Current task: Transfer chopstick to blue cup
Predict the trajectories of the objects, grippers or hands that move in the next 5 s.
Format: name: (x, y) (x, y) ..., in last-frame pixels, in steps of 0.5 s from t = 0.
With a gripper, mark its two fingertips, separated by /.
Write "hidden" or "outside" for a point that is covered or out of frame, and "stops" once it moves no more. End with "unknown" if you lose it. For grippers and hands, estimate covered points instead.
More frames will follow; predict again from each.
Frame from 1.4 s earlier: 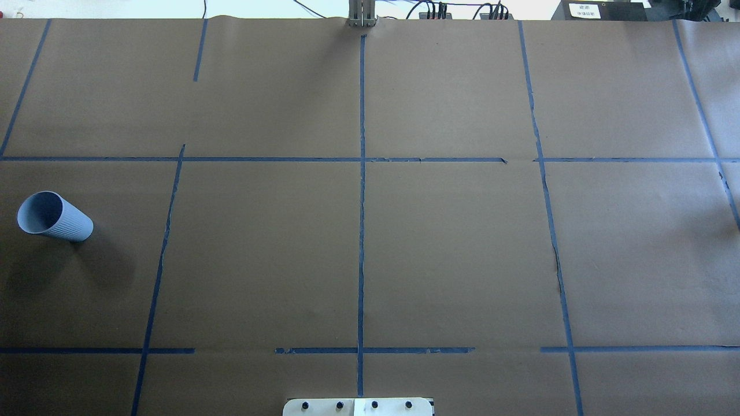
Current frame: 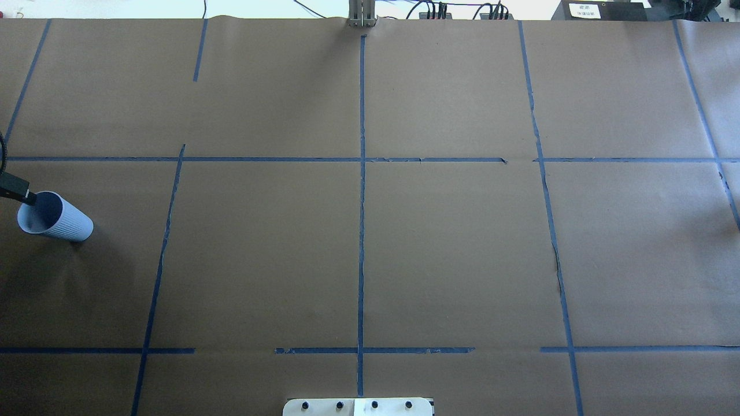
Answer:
blue cup: (54, 217) (54, 217) (54, 217) (62, 194) (114, 171) (242, 181) (333, 205) (353, 213) stops
robot's left gripper: outside/(32, 200) (4, 212)/(47, 213) (19, 215)/(50, 216) (35, 208)/(37, 208) (74, 161)/(77, 161) (233, 193)/(235, 193) (317, 210)/(319, 209) (337, 220)/(339, 220) (335, 221)/(343, 219) (316, 218)/(359, 206) (292, 191)/(340, 174)

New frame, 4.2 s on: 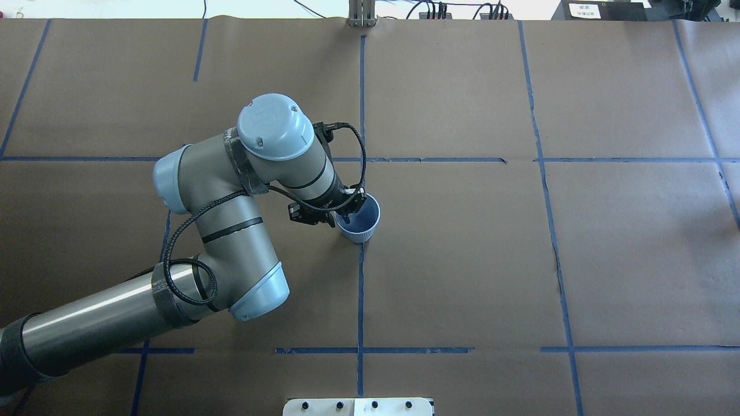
robot's left gripper: (329, 222)/(349, 217) (313, 210)/(358, 197) (277, 185)/(326, 167) (208, 174)/(261, 163) (122, 155)/(177, 150) (84, 145)/(140, 143) (83, 145)/(139, 143) (80, 146)/(137, 144) stops

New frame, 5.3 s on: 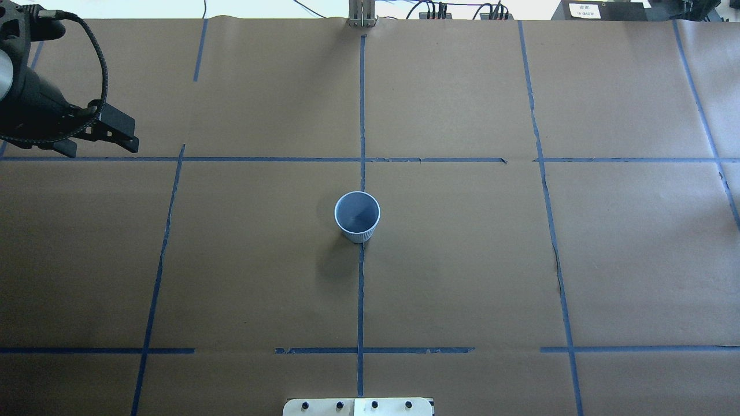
pink chopstick: hidden hidden hidden hidden hidden hidden (680, 69) (542, 113) (421, 173) (354, 207) (350, 217)
robot's left gripper: (77, 150)/(134, 146) (77, 151)/(134, 146) (77, 150)/(135, 146) (78, 153)/(136, 147) (78, 154)/(136, 148) (65, 161)/(124, 156) (5, 156)/(65, 157) outside outside outside outside
robot's right gripper: outside outside outside outside outside outside (717, 68)/(724, 69) (538, 114)/(545, 116) (413, 181)/(419, 182) (343, 212)/(349, 213) (344, 219)/(350, 220)

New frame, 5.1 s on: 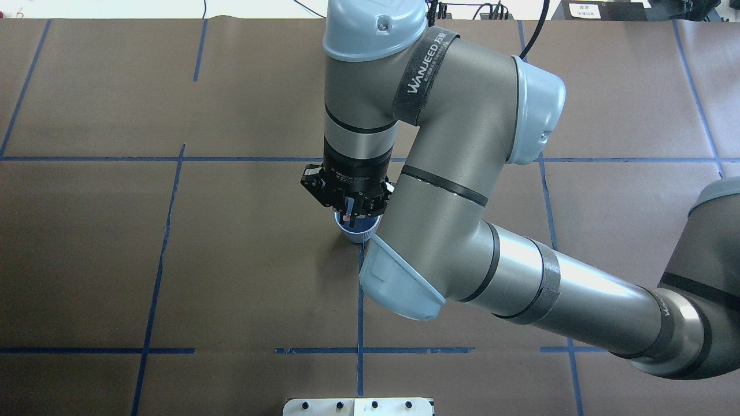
pink chopstick: (350, 218) (352, 223) (354, 228) stops
robot's right gripper: (345, 221)/(351, 222) (339, 218)/(362, 223) (363, 178)/(416, 191) (483, 151)/(537, 154) (631, 114)/(683, 106) outside outside outside outside outside outside

